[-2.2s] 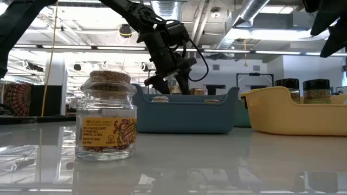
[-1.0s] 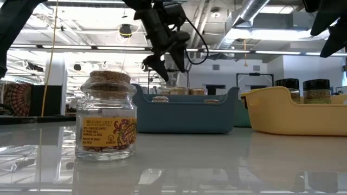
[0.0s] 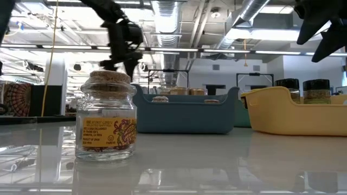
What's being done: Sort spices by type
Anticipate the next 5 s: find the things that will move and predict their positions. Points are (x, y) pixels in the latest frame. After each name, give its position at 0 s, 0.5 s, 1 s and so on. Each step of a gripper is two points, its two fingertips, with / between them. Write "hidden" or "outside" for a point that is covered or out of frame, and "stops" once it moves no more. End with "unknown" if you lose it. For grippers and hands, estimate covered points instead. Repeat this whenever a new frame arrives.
robot's left gripper: (118, 81)/(131, 79) (83, 98)/(102, 98) (76, 114)/(96, 113) (78, 114)/(95, 113) (78, 114)/(90, 114) (80, 114)/(90, 113) (80, 114)/(91, 113) stops
robot's right gripper: (298, 45)/(314, 62) (295, 48)/(312, 64) (290, 51)/(308, 65) (287, 53)/(306, 66) stops

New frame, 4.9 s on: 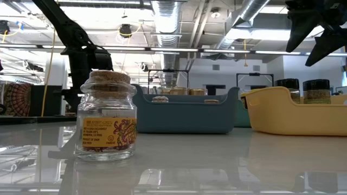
small cork-topped glass jar: hidden hidden hidden (130, 66) (152, 52) (179, 55) (184, 92) (185, 107) (186, 112) (187, 113) (187, 114)
robot's left gripper: (82, 113)/(94, 113) (83, 113)/(93, 113) (86, 113)/(96, 113) (115, 86)/(124, 85) (149, 50)/(159, 45) (181, 51)/(193, 45) (183, 92)/(197, 90) (181, 100)/(197, 99) (181, 100)/(198, 98) stops
robot's right gripper: (287, 53)/(306, 66) (287, 53)/(306, 66) (287, 53)/(306, 66) (287, 53)/(306, 66) (286, 52)/(305, 66) (280, 46)/(300, 63) stops

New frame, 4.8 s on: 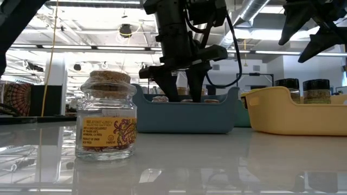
robot's left gripper: (181, 102)/(199, 99) (176, 100)/(202, 96) (173, 56)/(196, 43) (144, 40)/(155, 30) (116, 44)/(113, 32) (87, 40)/(71, 10) (84, 36)/(62, 4) (88, 29)/outside (89, 28)/outside (89, 28)/outside (89, 29)/outside
robot's right gripper: (280, 45)/(299, 63) (280, 45)/(299, 63) (280, 45)/(299, 63) (280, 46)/(300, 63) (263, 37)/(281, 59) (250, 26)/(268, 45) outside outside outside stops

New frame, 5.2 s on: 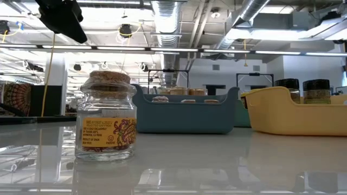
yellow-capped brown spice bottle: hidden hidden hidden hidden (231, 77) (234, 92) (237, 104) (238, 108) stops
robot's left gripper: (91, 29)/outside (98, 28)/outside (107, 43)/(99, 21) (110, 45)/(109, 27) (112, 50)/(114, 35) (113, 52)/(117, 38) stops
robot's right gripper: outside outside (247, 4)/(258, 14) (229, 50)/(236, 53) (231, 68)/(237, 69) (231, 85)/(237, 86) (226, 96)/(233, 97) (225, 100)/(232, 100) (223, 99)/(231, 100) (222, 98)/(232, 100) (225, 65)/(237, 68)

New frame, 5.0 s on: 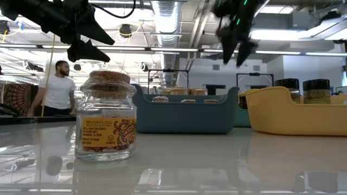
robot's left gripper: (113, 53)/(117, 38) (110, 51)/(115, 36) (65, 42)/(73, 24) outside outside outside outside outside outside outside outside
robot's right gripper: (225, 65)/(237, 68) (250, 10)/(269, 25) (274, 5)/(300, 27) outside/(330, 19) outside outside outside outside/(337, 16) outside/(331, 17) outside/(324, 19) outside/(321, 20)

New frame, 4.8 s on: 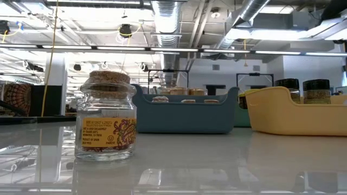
yellow-capped green herb bottle: hidden hidden hidden hidden hidden hidden hidden hidden hidden (65, 36) (164, 36)
robot's left gripper: outside outside outside outside outside outside outside outside outside (79, 27)/(84, 16) (159, 31)/(170, 21)
robot's right gripper: outside/(322, 20) outside/(320, 19) outside/(320, 19) outside/(320, 18) outside/(320, 18) outside/(320, 18) outside/(313, 20) outside/(305, 22) (324, 29)/(333, 48) (292, 31)/(293, 52) (263, 36)/(265, 52)

